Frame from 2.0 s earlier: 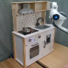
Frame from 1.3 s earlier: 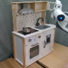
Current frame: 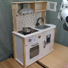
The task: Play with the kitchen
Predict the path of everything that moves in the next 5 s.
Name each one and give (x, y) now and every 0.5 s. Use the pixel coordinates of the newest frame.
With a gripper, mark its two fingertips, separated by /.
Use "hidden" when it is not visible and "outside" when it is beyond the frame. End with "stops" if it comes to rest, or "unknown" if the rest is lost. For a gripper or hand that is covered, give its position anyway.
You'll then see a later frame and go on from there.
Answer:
white robot gripper: (61, 6)/(59, 12) (65, 6)/(62, 12) outside outside outside outside outside outside outside outside outside

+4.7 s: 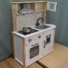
white toy microwave door: (52, 6) (52, 6) (52, 6) (52, 6) (52, 6) (52, 6) (52, 6) (52, 6) (52, 6) (51, 7) (49, 7)
white robot gripper: outside outside outside outside outside outside (66, 4)/(65, 11) (63, 3)/(63, 10) (60, 2)/(60, 9) (56, 2)/(56, 9) (51, 3)/(52, 10)

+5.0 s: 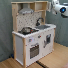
white toy microwave door: (49, 7) (47, 7) (44, 7) (43, 6) (42, 6) (42, 6) stops
white robot gripper: (51, 3)/(52, 10) (48, 4)/(48, 10) (45, 4)/(45, 10) (42, 4)/(42, 10) (40, 4)/(41, 10) (40, 4)/(41, 11) (39, 5)/(40, 11) (38, 6)/(39, 12) (37, 7)/(38, 13) (37, 8)/(38, 14) (37, 10)/(38, 16)

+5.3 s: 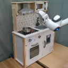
white robot gripper: (37, 13)/(38, 18) (37, 17)/(38, 22) (37, 23)/(38, 27) (37, 28)/(38, 31) (37, 32)/(38, 35) (37, 34)/(38, 37) (37, 36)/(38, 39) (37, 37)/(38, 41) (37, 38)/(39, 42) (37, 39)/(38, 44) (36, 40)/(38, 45)

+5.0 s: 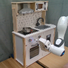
white robot gripper: (36, 40)/(38, 45) (35, 39)/(37, 44) (35, 39)/(37, 44) (34, 39)/(37, 43) (34, 39)/(37, 43) (32, 38)/(35, 43) (30, 38)/(33, 43) (29, 38)/(32, 42) (29, 38)/(31, 42) (29, 39)/(31, 42) (29, 39)/(31, 41)

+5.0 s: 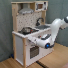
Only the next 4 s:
white robot gripper: (29, 39)/(31, 41) (29, 40)/(31, 41) (28, 40)/(32, 40) (28, 41)/(32, 40) (28, 41)/(32, 39) (28, 41)/(32, 39) (28, 41)/(33, 39) (29, 42)/(34, 40) (30, 43)/(35, 40)

